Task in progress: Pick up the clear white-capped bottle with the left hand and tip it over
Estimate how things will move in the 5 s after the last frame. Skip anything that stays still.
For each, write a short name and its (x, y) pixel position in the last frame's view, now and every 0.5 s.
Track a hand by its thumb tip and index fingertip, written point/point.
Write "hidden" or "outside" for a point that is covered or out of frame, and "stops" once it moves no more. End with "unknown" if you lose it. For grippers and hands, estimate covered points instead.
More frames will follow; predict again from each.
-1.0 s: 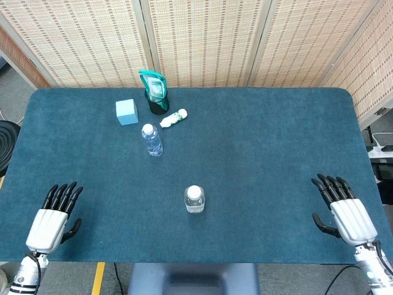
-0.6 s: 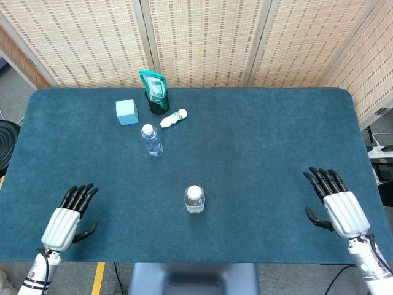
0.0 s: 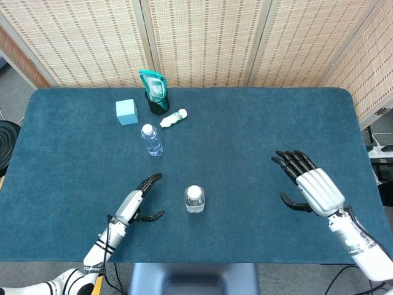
left robot hand: (164, 211)/(162, 176) (187, 214)/(188, 178) (200, 212)/(201, 177) (200, 206)/(192, 175) (201, 207)/(188, 175) (201, 206)/(187, 175) (202, 208)/(191, 178) (203, 208)/(195, 183) stops
right robot hand: (281, 193)/(271, 158) (283, 190)/(274, 155) (280, 189)/(272, 154) (262, 194)/(249, 162) (227, 200)/(211, 177) (214, 203)/(201, 180) (209, 207)/(197, 181) (206, 217)/(191, 191) (212, 208)/(199, 181) (215, 208)/(202, 183) (212, 211)/(198, 185)

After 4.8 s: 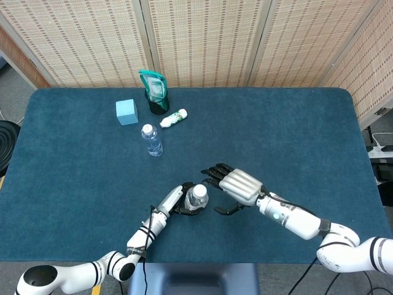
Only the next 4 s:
clear square bottle with white label: (196, 199) (198, 199) (196, 199) (197, 199) (197, 197) (189, 189) (179, 186) (154, 187) (149, 189)
white bottle cap: (200, 191) (203, 191) (201, 191) (203, 192) (215, 212) (247, 246) (243, 271) (273, 277) (301, 287)
left robot hand: (203, 208)/(195, 184) (204, 209)/(196, 184) (203, 210)/(196, 186) (204, 210)/(196, 186) (202, 209)/(196, 184) (194, 201)/(192, 177) (173, 196)/(179, 172) (151, 193)/(152, 167) (149, 205)/(155, 173)
right robot hand: (214, 208)/(201, 183) (208, 214)/(193, 188) (213, 206)/(199, 179) (211, 209)/(198, 183) (211, 207)/(198, 181) (217, 201)/(205, 175) (227, 199)/(215, 172) (233, 201)/(221, 170) (243, 199)/(232, 166)

